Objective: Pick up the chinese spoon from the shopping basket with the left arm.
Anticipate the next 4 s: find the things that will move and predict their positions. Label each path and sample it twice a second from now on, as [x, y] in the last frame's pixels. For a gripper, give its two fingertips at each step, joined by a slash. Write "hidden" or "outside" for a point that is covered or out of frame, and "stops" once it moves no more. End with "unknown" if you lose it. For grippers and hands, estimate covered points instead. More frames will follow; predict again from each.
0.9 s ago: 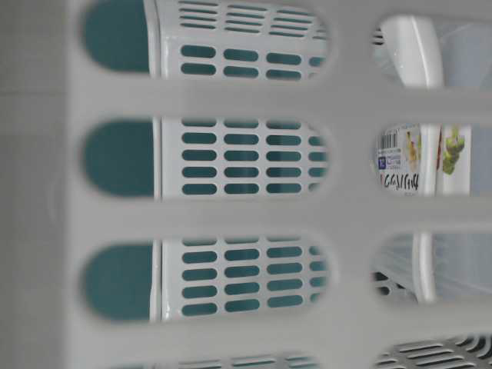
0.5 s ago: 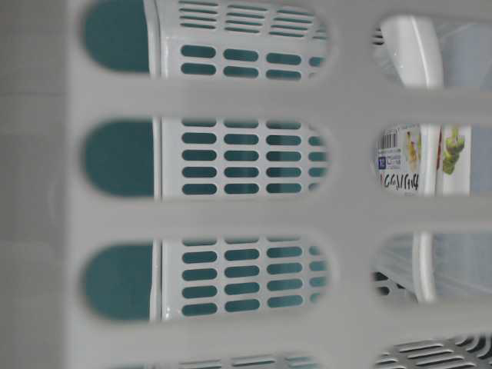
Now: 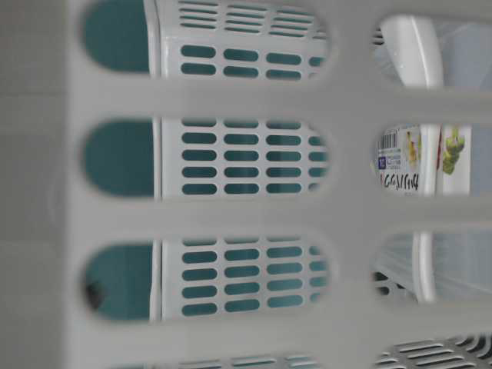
white chinese spoon: [421, 131] [421, 131] [421, 131] [421, 131] [414, 132] [85, 138] hidden hidden hidden
robot gripper: [78, 258]/[101, 291] [216, 190]/[213, 216] [358, 164]/[347, 186] [472, 160]/[452, 173] [441, 166]/[431, 177] [115, 134]/[94, 149] outside outside outside

